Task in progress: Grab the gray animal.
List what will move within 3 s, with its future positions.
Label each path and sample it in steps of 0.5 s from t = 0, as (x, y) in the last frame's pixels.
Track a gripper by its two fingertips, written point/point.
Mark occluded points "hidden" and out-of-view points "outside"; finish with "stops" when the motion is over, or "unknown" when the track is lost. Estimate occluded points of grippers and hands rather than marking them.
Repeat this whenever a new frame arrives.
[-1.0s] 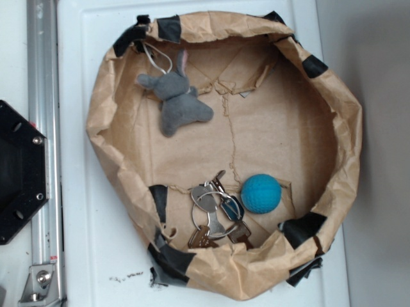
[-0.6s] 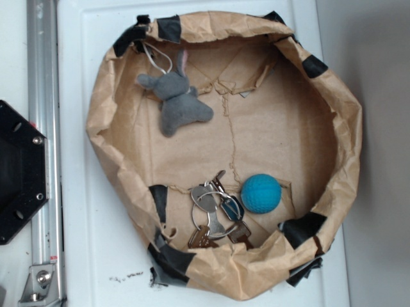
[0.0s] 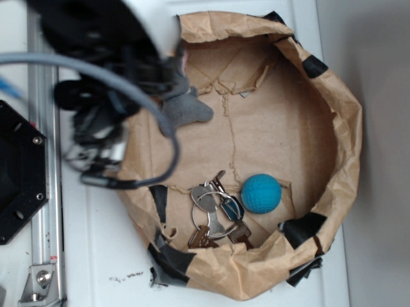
gray plush bunny: (177, 98) (177, 98) hidden hidden hidden hidden (186, 87)
robot's right gripper: (129, 67)/(112, 150) (183, 57)/(168, 124) (206, 98)/(179, 155) (192, 86)/(153, 135) (201, 68)/(166, 113) (207, 66)/(179, 104) (222, 71)/(201, 116)

